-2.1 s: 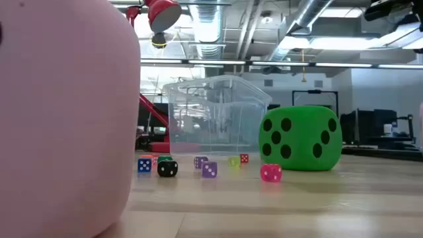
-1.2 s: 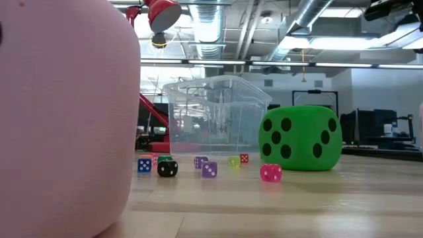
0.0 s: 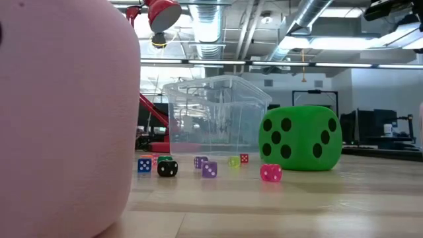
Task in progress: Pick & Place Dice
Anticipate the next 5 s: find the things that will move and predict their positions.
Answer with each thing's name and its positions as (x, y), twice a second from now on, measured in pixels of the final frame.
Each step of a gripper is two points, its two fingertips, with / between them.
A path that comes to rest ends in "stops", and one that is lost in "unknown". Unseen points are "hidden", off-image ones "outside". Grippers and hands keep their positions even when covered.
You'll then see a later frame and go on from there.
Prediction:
black robot gripper: (364, 16)/(367, 19) (364, 16)/(367, 19) (364, 16)/(367, 19) (364, 16)/(367, 19) (364, 16)/(367, 19) (364, 16)/(367, 19) (364, 16)/(367, 19) (364, 16)/(367, 19) (364, 14)/(366, 17) (353, 21)/(354, 24) (324, 41)/(325, 44)

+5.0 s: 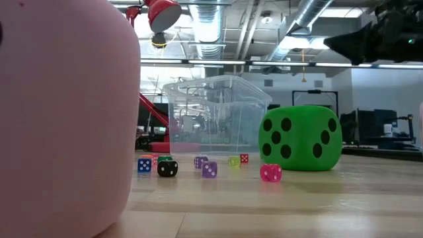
black robot gripper: (324, 41)/(325, 44) (323, 44)/(322, 48) (323, 44)/(322, 48) (323, 44)/(322, 48) (323, 44)/(322, 48) (322, 48)/(321, 52) (321, 59)/(321, 63) (321, 54)/(321, 58) (321, 51)/(321, 55) (323, 48)/(322, 51) (312, 58)/(312, 61)

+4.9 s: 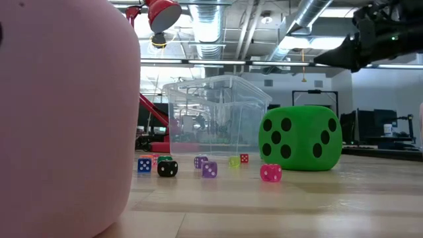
black robot gripper: (314, 59)/(315, 61) (303, 55)/(303, 57) (295, 69)/(296, 71) (295, 69)/(295, 71) (286, 79)/(287, 82) (277, 89)/(278, 92) (273, 90)/(275, 92) (273, 89)/(274, 91) (274, 90)/(275, 94) stops

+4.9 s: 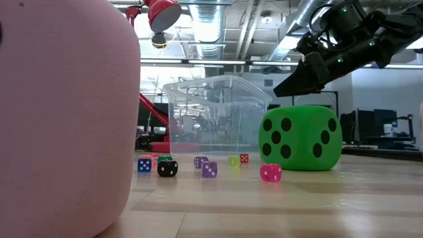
black robot gripper: (274, 89)/(276, 96) (271, 83)/(274, 92) (272, 86)/(275, 94) (274, 88)/(275, 97) (275, 103)/(278, 110) (277, 107)/(281, 114) (278, 115)/(282, 121) (278, 126)/(283, 131) (278, 126)/(283, 131) (279, 126)/(283, 130) (281, 121)/(287, 125)

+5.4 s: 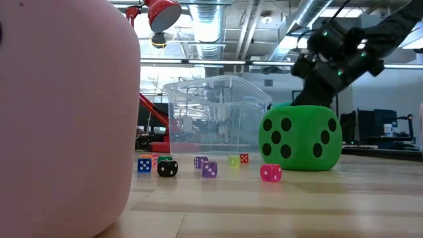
teal foam die: (291, 122) (303, 85) (287, 53) (246, 50) (223, 78) (224, 103) (222, 108) (217, 129) (221, 136) stops
black robot gripper: (286, 110)/(293, 115) (298, 73)/(309, 81) (283, 39)/(291, 51) (238, 38)/(249, 50) (211, 69)/(225, 75) (212, 97)/(225, 100) (211, 103)/(224, 104) (209, 100)/(225, 104) (208, 100)/(224, 103) (208, 99)/(224, 103) (208, 94)/(223, 99)

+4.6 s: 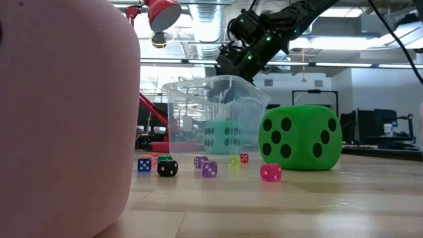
black robot gripper: (208, 99)/(223, 103) (208, 93)/(223, 98) (239, 53)/(248, 67) (256, 39)/(264, 58) (266, 48)/(279, 63) (272, 54)/(288, 65) (267, 74)/(289, 80) (262, 77)/(287, 84) (263, 81)/(290, 89) (267, 89)/(294, 97) (269, 89)/(299, 99)

